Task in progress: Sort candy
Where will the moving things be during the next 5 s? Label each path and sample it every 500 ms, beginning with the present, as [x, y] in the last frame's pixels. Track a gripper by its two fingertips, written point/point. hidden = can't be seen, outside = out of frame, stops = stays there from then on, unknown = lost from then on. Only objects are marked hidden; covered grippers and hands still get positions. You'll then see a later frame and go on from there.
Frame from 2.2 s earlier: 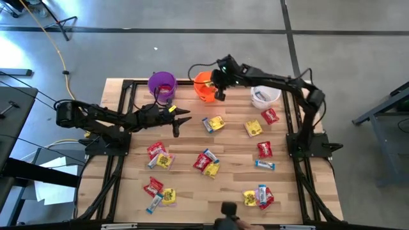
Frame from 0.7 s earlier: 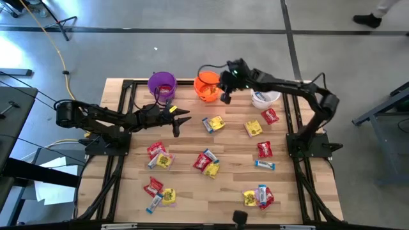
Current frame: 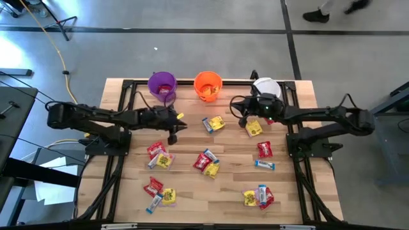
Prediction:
yellow candy packet: [164, 160] [164, 160] [164, 160] [164, 160] [164, 160] [166, 160] [169, 158] [180, 137] [201, 94] [205, 77] [208, 81]
robot's left gripper: [187, 126]/[187, 128] [179, 142]/[179, 142] [167, 152]/[167, 152] [162, 155]/[163, 159] [161, 157]/[161, 163] [160, 157]/[161, 162] [160, 160]/[160, 161] [181, 138]/[181, 138] [199, 92]/[199, 92] [204, 80]/[204, 80] [204, 84]/[204, 84]

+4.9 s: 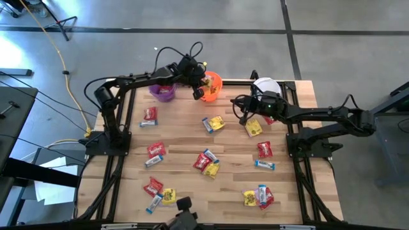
red candy packet: [265, 149] [265, 149] [265, 149] [265, 149] [265, 149] [265, 149] [265, 149] [265, 149] [263, 146] [253, 137] [248, 120]
robot's left gripper: [204, 84]/[204, 84] [203, 85]/[203, 85] [202, 85]/[202, 85] [203, 85]/[203, 85] [203, 83]/[203, 85] [202, 78]/[202, 78] [195, 90]/[195, 90] [194, 95]/[194, 95] stops
robot's right gripper: [231, 101]/[231, 101] [231, 101]/[231, 101] [231, 101]/[231, 101] [231, 101]/[231, 101] [231, 101]/[231, 101] [233, 105]/[233, 105] [252, 132]/[253, 131] [261, 148]/[264, 142] [258, 147]/[260, 144] [244, 136]/[244, 134] [241, 112]/[241, 112]

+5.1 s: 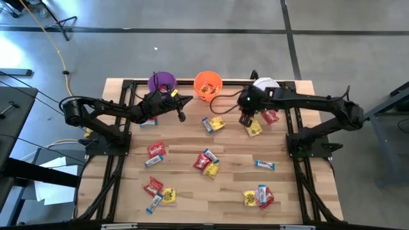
red candy packet: [248, 116] [256, 107] [266, 105] [272, 105] [273, 103] [272, 102] [266, 99] [249, 90] [211, 85] [196, 84] [194, 86]
robot's left gripper: [193, 97]/[193, 97] [193, 97]/[193, 97] [193, 97]/[193, 97] [193, 97]/[193, 97] [193, 97]/[193, 97] [193, 97]/[193, 97] [194, 99]/[194, 100] [191, 92]/[193, 95] [194, 95]/[196, 101] [195, 88]/[199, 94] [195, 85]/[199, 90]
robot's right gripper: [242, 109]/[242, 108] [252, 99]/[253, 98] [263, 100]/[263, 100] [270, 100]/[270, 99] [272, 99]/[272, 99] [271, 99]/[271, 98] [264, 98]/[264, 97] [247, 87]/[248, 87] [206, 82]/[206, 81] [195, 81]/[195, 81] [193, 83]/[194, 82]

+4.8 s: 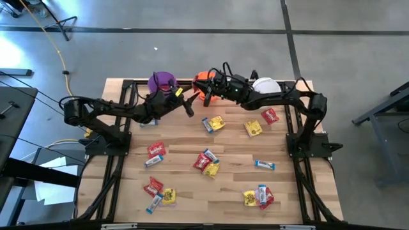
red candy packet: [195, 86] [194, 86] [192, 83] [190, 83] [178, 82] [174, 80] [172, 80] [168, 80] [163, 76] [163, 78] [164, 87]
robot's left gripper: [196, 86]/[200, 92] [196, 88]/[197, 88] [193, 85]/[194, 85] [191, 86]/[191, 86] [179, 84]/[179, 84] [175, 83]/[175, 83] [174, 83]/[174, 83] [164, 81]/[165, 81] [163, 82]/[163, 82] [161, 80]/[163, 81] [166, 82]/[167, 83]
robot's right gripper: [194, 83]/[194, 82] [194, 85]/[195, 82] [201, 81]/[203, 78] [208, 83]/[209, 80] [216, 87]/[216, 87] [219, 90]/[219, 90] [219, 90]/[219, 90] [218, 91]/[218, 91] [219, 92]/[219, 92] [219, 92]/[219, 92] [221, 98]/[221, 98]

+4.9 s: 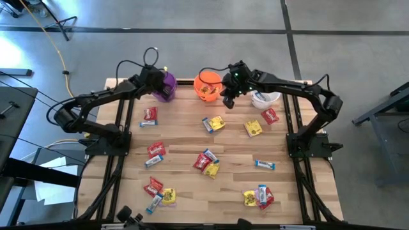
blue and white candy bar: [212, 156] [212, 156] [212, 156] [215, 145] [221, 128] hidden [259, 90] [259, 94] stops
robot's left gripper: [164, 82]/[166, 83] [181, 89]/[181, 89] [190, 103]/[190, 103] [191, 110]/[191, 110] [192, 114]/[192, 114] [193, 113]/[194, 113] [192, 103]/[192, 103] [192, 105]/[192, 105] [196, 108]/[196, 108] stops
robot's right gripper: [220, 96]/[220, 96] [223, 116]/[223, 116] [214, 147]/[215, 144] [210, 157]/[212, 152] [210, 152]/[210, 152] [248, 100]/[249, 100] [265, 87]/[266, 86] [262, 91]/[266, 89] [243, 104]/[247, 99] [228, 124]/[228, 117] [218, 130]/[218, 123]

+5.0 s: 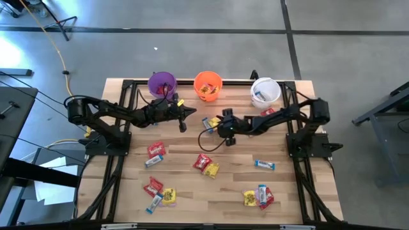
yellow candy packet: [217, 123] [213, 119] [213, 107] [206, 86] [206, 86] [205, 90] stops
blue and white candy bar: [208, 125] [205, 123] [204, 123] [204, 123] [204, 123] [204, 123] [204, 123] [204, 122] [212, 118] [231, 108] [251, 98]
robot's left gripper: [196, 110]/[196, 110] [196, 110]/[196, 110] [196, 111]/[196, 111] [196, 111]/[196, 111] [196, 112]/[196, 112] [196, 111]/[196, 111] [195, 114]/[195, 114] [196, 124]/[196, 124] [195, 131]/[195, 131] [193, 137]/[193, 137] [192, 144]/[192, 144]
robot's right gripper: [218, 130]/[218, 123] [215, 124]/[215, 123] [211, 105]/[211, 105] [210, 82]/[210, 82] [210, 83]/[210, 82] [208, 109]/[209, 105] [206, 123]/[210, 115] [206, 126]/[208, 122] [209, 121]/[209, 121] [257, 92]/[257, 92] [268, 92]/[269, 92]

